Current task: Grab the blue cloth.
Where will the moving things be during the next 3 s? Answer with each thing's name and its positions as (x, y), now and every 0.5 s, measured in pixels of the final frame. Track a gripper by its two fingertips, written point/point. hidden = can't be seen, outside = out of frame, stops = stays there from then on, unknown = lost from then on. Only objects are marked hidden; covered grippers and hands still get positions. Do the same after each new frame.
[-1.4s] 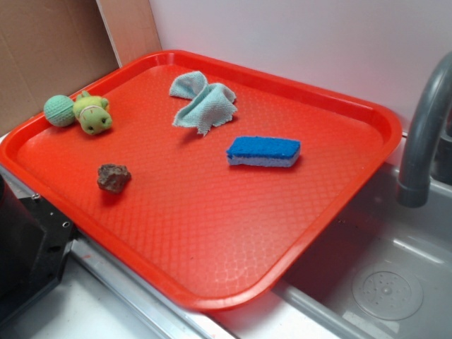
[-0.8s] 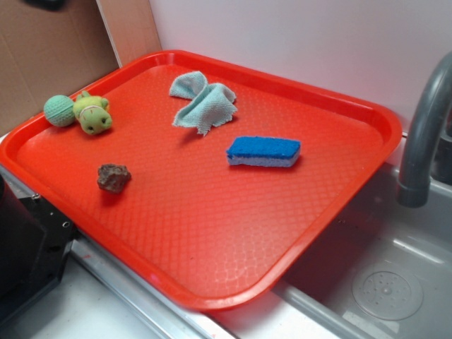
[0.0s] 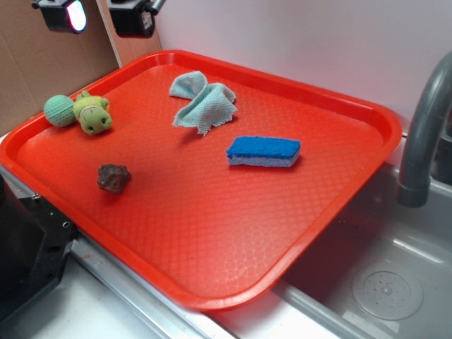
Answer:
light blue cloth: (203, 102) (203, 102) (203, 103) (185, 82) (156, 48) (122, 27) (99, 20)
robot's right gripper: (79, 32)/(134, 35) (128, 48)/(184, 49) (184, 82)/(235, 76) (202, 118)/(238, 114) (189, 65)/(204, 67) (145, 27)/(159, 27) (114, 20)/(129, 22)

